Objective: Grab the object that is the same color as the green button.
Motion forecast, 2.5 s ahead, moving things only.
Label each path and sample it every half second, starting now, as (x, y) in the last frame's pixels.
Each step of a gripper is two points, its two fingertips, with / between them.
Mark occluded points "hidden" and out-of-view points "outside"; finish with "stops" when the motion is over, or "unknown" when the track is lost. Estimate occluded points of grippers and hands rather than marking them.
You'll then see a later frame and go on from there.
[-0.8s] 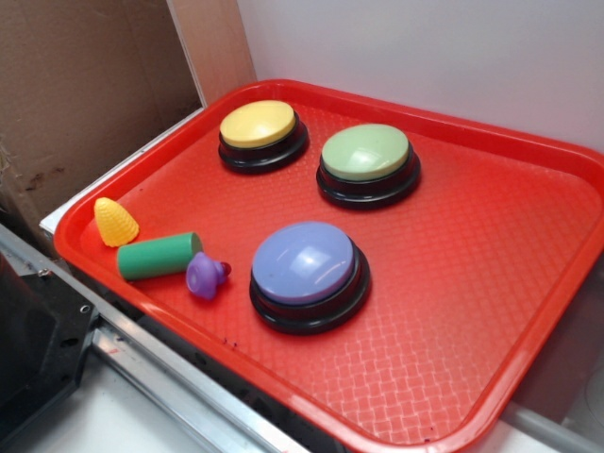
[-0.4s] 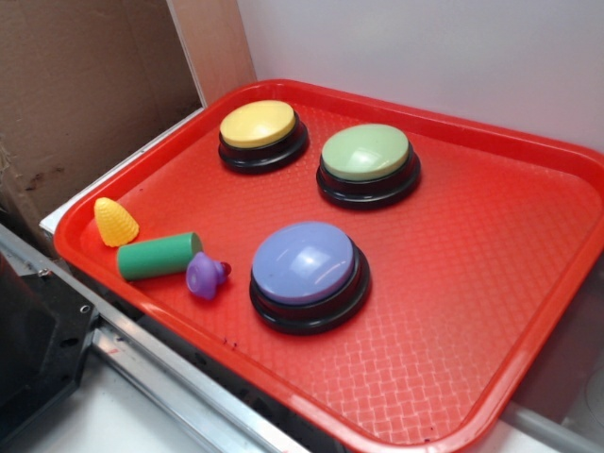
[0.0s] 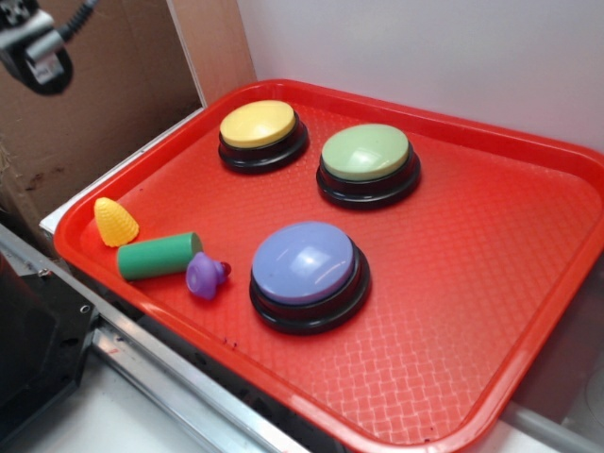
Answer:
green cylinder: (160, 256) (165, 249) (170, 242) (177, 245) (176, 241) (167, 185)
purple toy: (207, 276) (207, 277) (207, 278) (209, 280) (216, 278) (219, 277)
robot's right gripper: (17, 49)/(56, 72) (93, 131)/(107, 175) (163, 193)/(179, 238) (183, 220)/(189, 269) (176, 239)/(189, 274) (158, 195)/(177, 225)

